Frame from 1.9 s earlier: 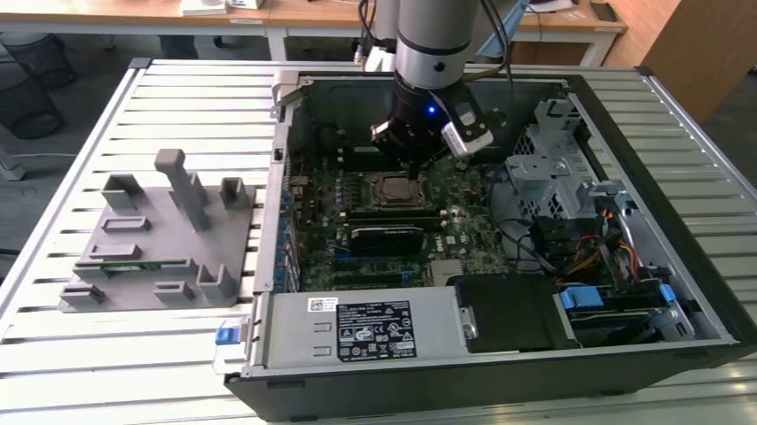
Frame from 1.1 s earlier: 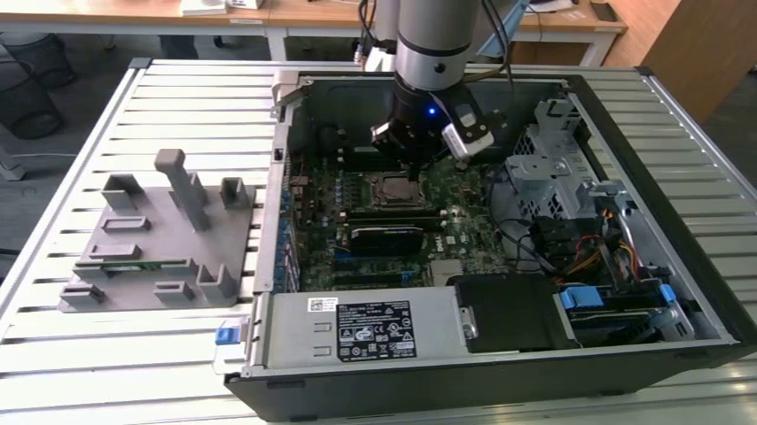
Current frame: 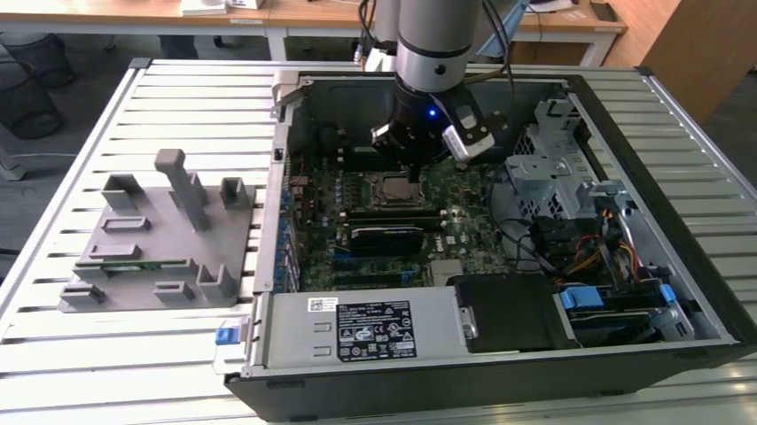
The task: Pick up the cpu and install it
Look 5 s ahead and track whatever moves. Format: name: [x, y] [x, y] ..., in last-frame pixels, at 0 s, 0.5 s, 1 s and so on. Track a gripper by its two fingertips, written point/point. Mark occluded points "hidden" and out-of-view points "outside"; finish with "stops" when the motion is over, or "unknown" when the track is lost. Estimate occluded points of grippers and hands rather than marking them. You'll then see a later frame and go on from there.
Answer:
gripper: [411, 183]/[411, 183] [411, 184]/[411, 184] [412, 185]/[411, 185] [413, 191]/[412, 191] [412, 196]/[411, 196] [407, 199]/[406, 199] [395, 202]/[395, 202] [388, 204]/[388, 204] stops

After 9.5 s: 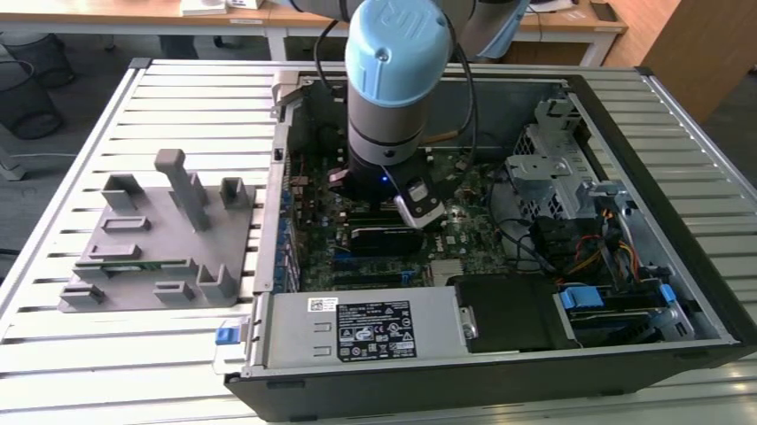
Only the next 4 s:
gripper: [373, 209]/[373, 209] [373, 207]/[372, 207] [372, 207]/[372, 208] [372, 208]/[372, 208] [372, 208]/[371, 208] [371, 208]/[371, 208] [371, 205]/[371, 205] [372, 198]/[371, 198] [372, 191]/[372, 191]

